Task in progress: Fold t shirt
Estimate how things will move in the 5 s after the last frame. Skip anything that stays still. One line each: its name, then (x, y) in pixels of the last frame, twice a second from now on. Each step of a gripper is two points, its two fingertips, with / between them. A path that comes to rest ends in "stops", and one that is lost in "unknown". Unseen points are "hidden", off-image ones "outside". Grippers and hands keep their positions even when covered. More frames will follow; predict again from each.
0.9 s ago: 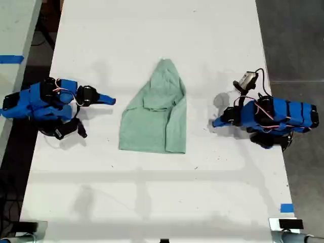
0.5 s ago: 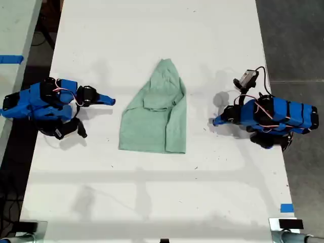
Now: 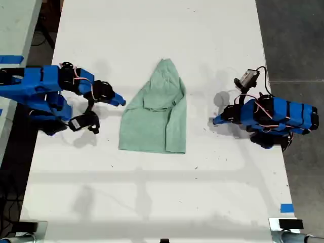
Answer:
green t-shirt: (157, 116) (156, 117) (155, 117) (158, 115) (162, 112) stops
robot's left gripper: (123, 105)/(126, 104) (120, 127)/(128, 127) (125, 128)/(126, 128) (142, 124)/(142, 124) (161, 123)/(161, 123) (164, 120)/(171, 121) (126, 90)/(126, 90) (115, 107)/(115, 107) stops

